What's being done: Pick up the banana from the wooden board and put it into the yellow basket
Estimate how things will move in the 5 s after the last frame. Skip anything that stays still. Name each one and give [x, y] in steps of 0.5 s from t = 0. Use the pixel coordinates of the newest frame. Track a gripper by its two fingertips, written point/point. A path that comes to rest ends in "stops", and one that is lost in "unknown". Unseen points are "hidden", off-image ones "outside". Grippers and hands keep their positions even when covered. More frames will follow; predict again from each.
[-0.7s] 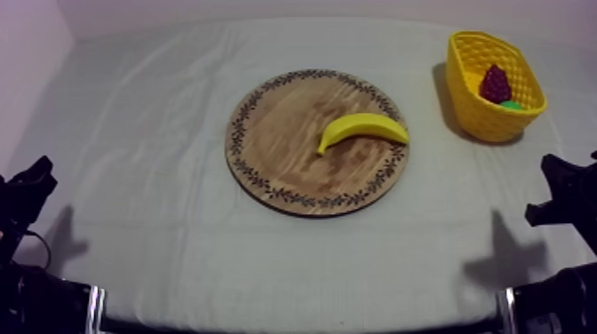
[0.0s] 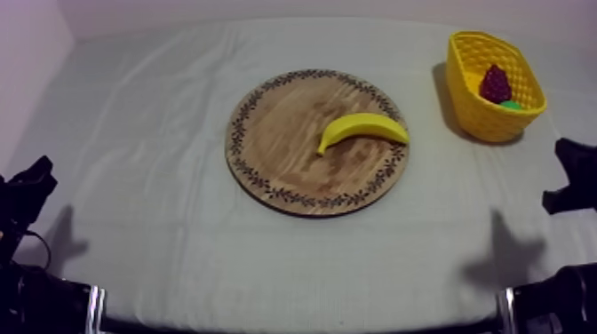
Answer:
robot's right gripper: [567, 157]/[568, 157] [581, 66]/[582, 66] [509, 18]/[510, 17] [449, 55]/[450, 55] [422, 81]/[422, 81] [409, 111]/[422, 60] [406, 120]/[419, 60] [389, 143]/[403, 89] [374, 149]/[387, 99] [365, 147]/[374, 113] [368, 137]/[374, 115]

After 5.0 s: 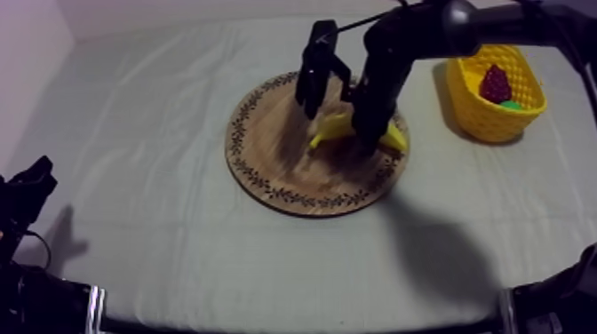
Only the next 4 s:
yellow banana: [359, 129] [421, 88] [483, 47] [510, 61] [508, 70] [499, 76] [492, 81] stops
robot's right gripper: [368, 137]/[374, 115] [413, 108]/[419, 85] [495, 63]/[506, 45] [523, 66]/[535, 53] [510, 60]/[524, 48] [507, 62]/[524, 49] [524, 86]/[525, 85] [533, 147]/[534, 147] [546, 187]/[547, 187]

